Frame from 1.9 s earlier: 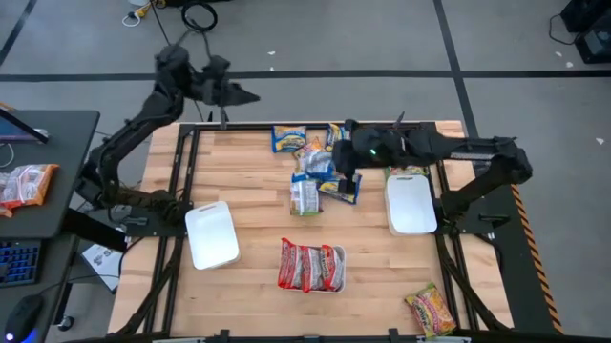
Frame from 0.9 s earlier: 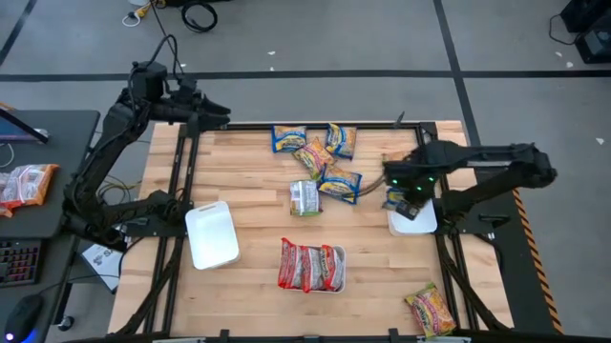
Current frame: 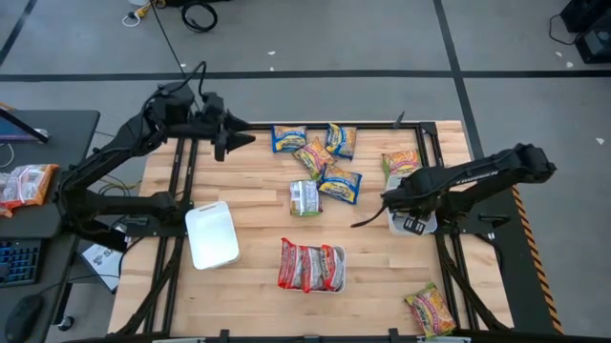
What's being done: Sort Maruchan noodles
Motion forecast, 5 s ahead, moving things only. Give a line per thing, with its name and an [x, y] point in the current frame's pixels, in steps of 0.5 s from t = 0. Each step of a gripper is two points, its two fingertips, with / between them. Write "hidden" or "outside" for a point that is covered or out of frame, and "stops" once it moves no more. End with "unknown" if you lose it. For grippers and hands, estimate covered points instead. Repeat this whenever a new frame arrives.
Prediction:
blue noodle packet: [411, 215] [411, 227] stops
blue noodle packet: [340, 185] [340, 185] [340, 185] [340, 185] [340, 185] [340, 183] [336, 169] [328, 139] [319, 120] [307, 111] [307, 108]
robot's left gripper: [255, 128]/[257, 139] [247, 142]/[249, 152] [239, 140]/[241, 151] [243, 143]/[243, 154] [241, 145]/[243, 155] [240, 134]/[244, 144] [233, 106]/[241, 115] [254, 99]/[264, 110] [274, 96]/[288, 111] [278, 99]/[296, 117] [291, 93]/[306, 115]
robot's right gripper: [422, 215]/[424, 210] [421, 242]/[424, 234] [398, 220]/[401, 211] [336, 207]/[334, 197] [330, 200]/[325, 188] [342, 190]/[338, 181] [337, 180]/[337, 180] [329, 138]/[329, 138] [322, 122]/[322, 122] [310, 104]/[310, 104] [309, 102]/[309, 102]

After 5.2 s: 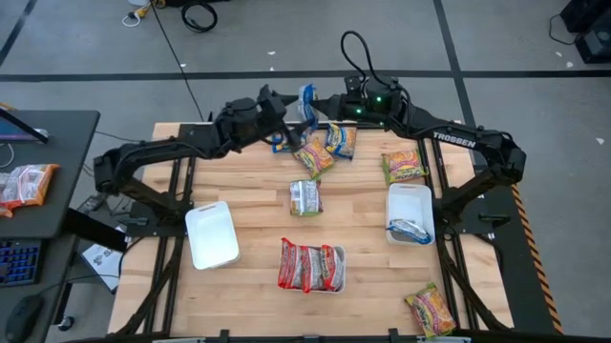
blue noodle packet: [307, 107] [307, 103] [306, 99] [305, 95] [306, 96] [311, 121] [315, 145] [312, 146] [311, 148] [312, 151] [313, 154]
robot's left gripper: [303, 99]/[317, 121] [301, 100]/[318, 122] [299, 96]/[321, 112] [279, 89]/[299, 98] [293, 98]/[299, 103] [293, 131]/[296, 136] [307, 144]/[309, 150] [305, 147]/[307, 153] [309, 147]/[309, 154] [310, 149]/[311, 155] [309, 159]/[310, 167]
robot's right gripper: [309, 102]/[309, 102] [317, 86]/[318, 86] [314, 89]/[314, 89] [311, 93]/[311, 94] [311, 99]/[313, 95] [323, 132]/[325, 106] [316, 157]/[316, 134] [316, 149]/[320, 125] [313, 168]/[314, 142] [313, 162]/[315, 145] [314, 161]/[315, 151]

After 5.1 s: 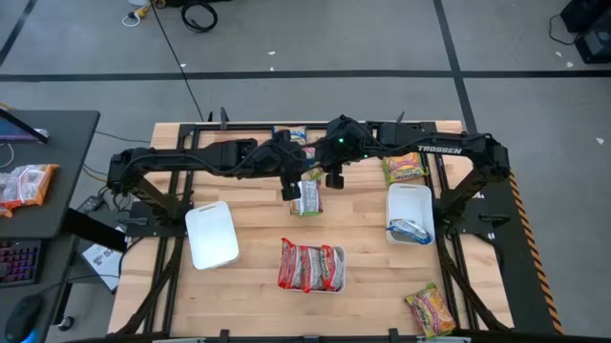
blue noodle packet: [410, 232] [410, 232] [410, 232] [406, 234] [401, 237] [399, 237] [392, 238] [386, 238] [391, 240] [397, 242] [400, 244]
blue noodle packet: [313, 154] [359, 171] [407, 194] [414, 205] [407, 212] [402, 216] [396, 216] [390, 215] [393, 219] [397, 222] [398, 226]
white plastic tray: [411, 213] [411, 213] [410, 214] [407, 216] [403, 219] [401, 219] [396, 220] [391, 220] [394, 221] [398, 223] [399, 225]
robot's left gripper: [307, 163]/[309, 172] [263, 151]/[268, 169] [253, 146]/[259, 163] [253, 148]/[258, 164] [252, 145]/[257, 162] [248, 139]/[255, 154] [250, 136]/[258, 151] [250, 136]/[258, 151] [251, 138]/[258, 153] [248, 140]/[256, 155] [274, 150]/[279, 165]
robot's right gripper: [315, 162]/[316, 153] [365, 174]/[366, 166] [420, 207]/[422, 199] [408, 214]/[410, 207] [402, 213]/[404, 206] [405, 220]/[406, 213] [396, 218]/[398, 212] [387, 217]/[389, 211] [391, 218]/[394, 213] [391, 226]/[392, 220] [395, 231]/[396, 222]

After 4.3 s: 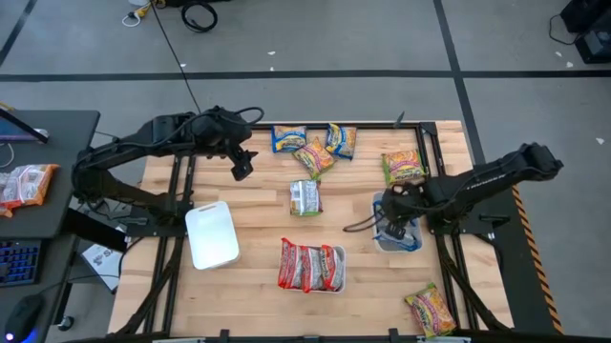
blue noodle packet: [396, 241] [399, 243] [401, 245] [404, 247] [405, 246] [406, 245] [406, 245] [407, 247] [408, 248] [410, 248] [404, 244]
blue noodle packet: [396, 221] [398, 225] [399, 228] [401, 232] [401, 231] [402, 230] [402, 229] [404, 233] [406, 236] [410, 236] [405, 232]
robot's left gripper: [251, 138]/[258, 153] [261, 145]/[268, 161] [303, 165]/[307, 180] [337, 205]/[339, 219] [363, 228]/[364, 241] [368, 228]/[368, 242] [379, 223]/[380, 237] [381, 213]/[383, 227] [383, 211]/[385, 225] [381, 207]/[381, 221] [380, 199]/[381, 214]
robot's right gripper: [389, 218]/[391, 213] [390, 230]/[391, 224] [397, 235]/[399, 220] [397, 234]/[397, 220] [392, 215]/[398, 210] [388, 213]/[389, 213] [385, 212]/[386, 212] [384, 214]/[384, 214] [387, 226]/[387, 226] [391, 236]/[392, 236] [395, 220]/[395, 220]

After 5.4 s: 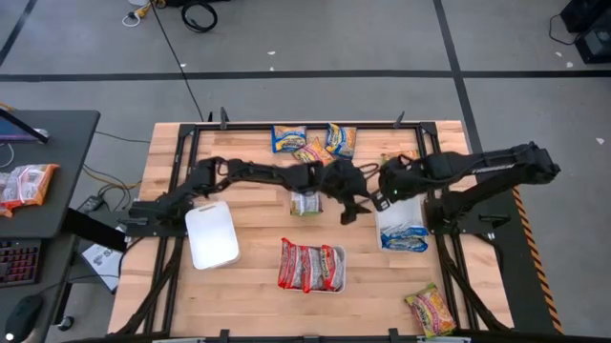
blue noodle packet: [341, 141] [341, 141] [341, 141] [341, 141] [347, 149] [356, 163] [364, 173] [364, 173] [364, 174] [365, 174] [379, 171]
robot's left gripper: [371, 197]/[370, 212] [336, 173]/[336, 186] [296, 171]/[298, 182] [269, 166]/[273, 177] [257, 186]/[261, 197] [258, 184]/[259, 196] [269, 172]/[273, 182] [274, 185]/[278, 195] [281, 188]/[284, 199] stops
robot's right gripper: [384, 193]/[384, 193] [375, 165]/[379, 163] [339, 154]/[351, 145] [337, 142]/[349, 133] [335, 141]/[348, 134] [349, 157]/[363, 150] [357, 171]/[355, 157] [350, 171]/[339, 159] [362, 178]/[350, 167] [361, 180]/[350, 168] [378, 173]/[376, 158]

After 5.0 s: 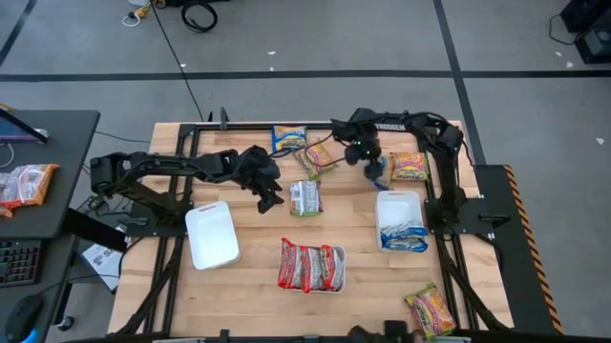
blue noodle packet: [379, 171] [379, 171] [380, 171] [379, 169] [368, 163] [374, 158] [400, 192] [401, 208] [396, 216] stops
robot's left gripper: [282, 190]/[284, 202] [282, 190]/[285, 202] [281, 191]/[284, 202] [281, 189]/[284, 201] [259, 183]/[263, 195] [262, 161]/[265, 174] [270, 154]/[273, 167] [295, 161]/[299, 175] [325, 198]/[331, 214] [350, 232]/[354, 248] [364, 243]/[365, 259]
robot's right gripper: [378, 173]/[376, 158] [376, 168]/[369, 155] [376, 167]/[369, 159] [374, 165]/[369, 159] [362, 153]/[362, 153] [378, 149]/[378, 149] [408, 184]/[408, 184] [402, 202]/[402, 202] [392, 207]/[392, 207] [402, 213]/[402, 213] [402, 215]/[402, 215]

